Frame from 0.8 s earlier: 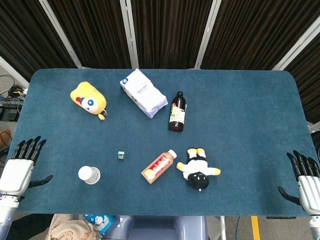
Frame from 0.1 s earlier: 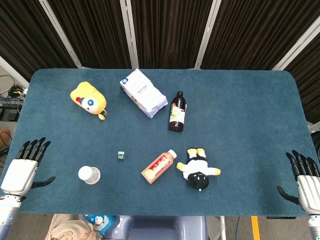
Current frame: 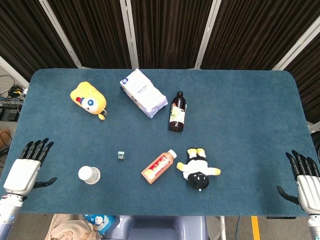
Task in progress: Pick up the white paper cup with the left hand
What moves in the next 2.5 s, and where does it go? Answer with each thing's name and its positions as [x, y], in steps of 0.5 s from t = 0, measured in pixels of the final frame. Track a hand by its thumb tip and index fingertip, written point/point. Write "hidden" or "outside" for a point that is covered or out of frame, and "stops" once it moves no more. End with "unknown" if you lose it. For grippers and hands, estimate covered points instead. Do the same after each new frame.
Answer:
white paper cup: [90, 175] [90, 175] [90, 174] [95, 169] [107, 157] [118, 155]
left robot hand: [57, 178]/[53, 143] [73, 181]/[75, 151] [87, 182]/[92, 158] [94, 175]/[95, 158] [106, 164]/[107, 146] [117, 161]/[119, 145]

